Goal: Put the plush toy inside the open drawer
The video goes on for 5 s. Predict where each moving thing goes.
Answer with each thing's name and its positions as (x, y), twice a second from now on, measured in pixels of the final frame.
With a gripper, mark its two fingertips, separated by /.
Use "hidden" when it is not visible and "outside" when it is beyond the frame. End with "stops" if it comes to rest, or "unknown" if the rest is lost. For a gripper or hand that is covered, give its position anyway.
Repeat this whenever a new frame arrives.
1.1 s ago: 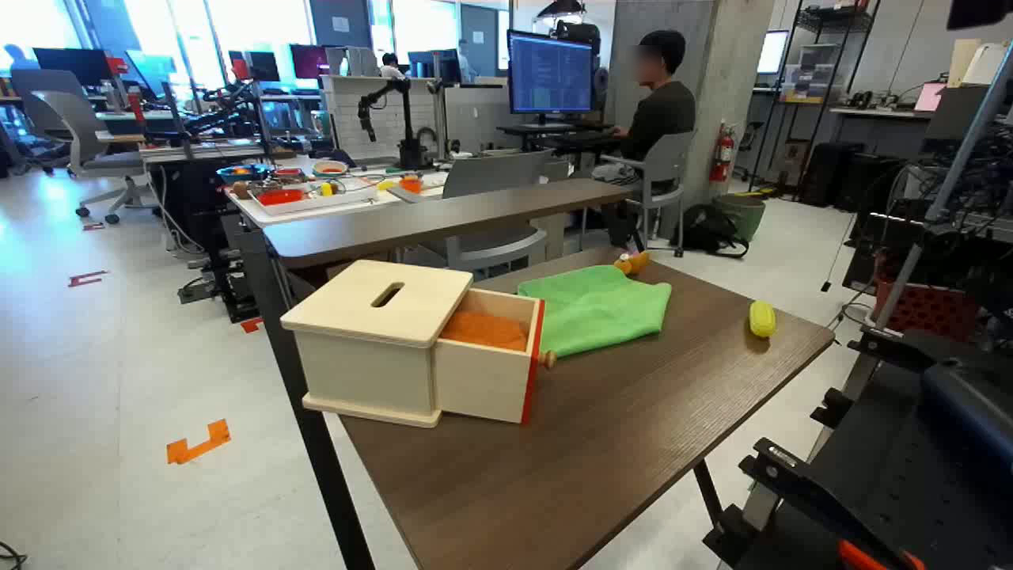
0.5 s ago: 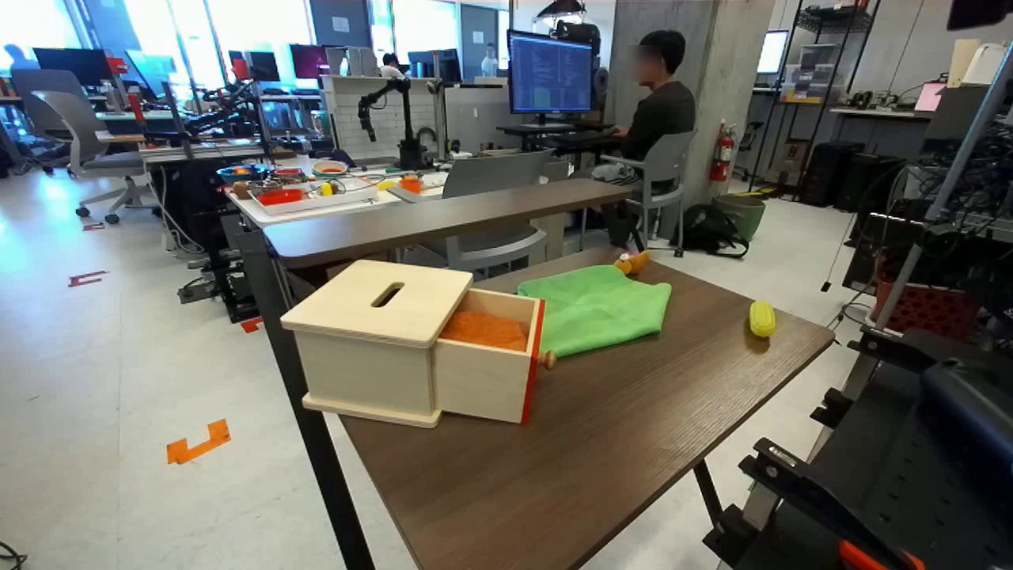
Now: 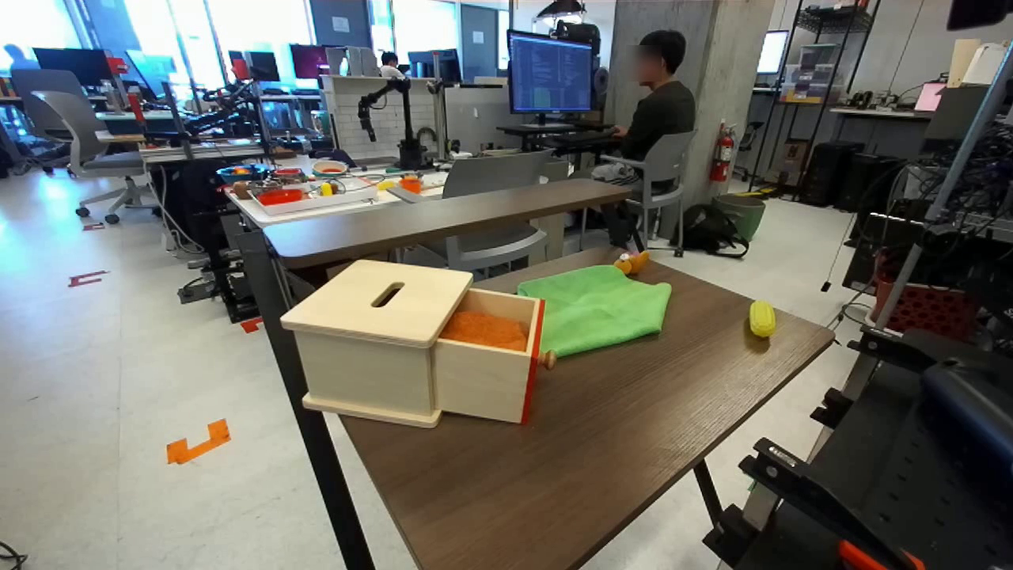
orange plush toy: (632, 263) (632, 263) (632, 263) (632, 263) (632, 263) (632, 263) (634, 263) (652, 260) (671, 258) (667, 250) (638, 235)
gripper: outside/(980, 23) (1003, 22)/(948, 42) (870, 147)/(788, 169) (759, 193)/(693, 204) (686, 219)/(632, 229) (663, 239)/(615, 247) (652, 260)/(610, 266) (634, 262)/(617, 264) (658, 270)/(654, 270) (698, 244)/(694, 245) (688, 216)/(683, 217)

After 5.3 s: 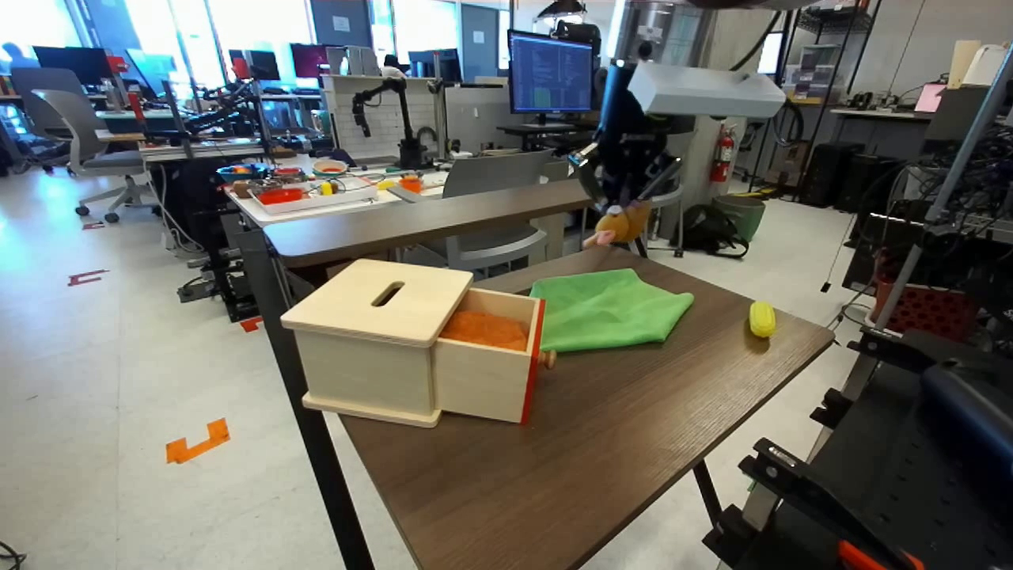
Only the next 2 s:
orange plush toy: (619, 225) (561, 271) (522, 304) (513, 317) (509, 320)
gripper: (611, 230)/(607, 231) (520, 275)/(516, 276) (510, 301)/(506, 302) (501, 296)/(491, 299) (510, 272)/(468, 285)

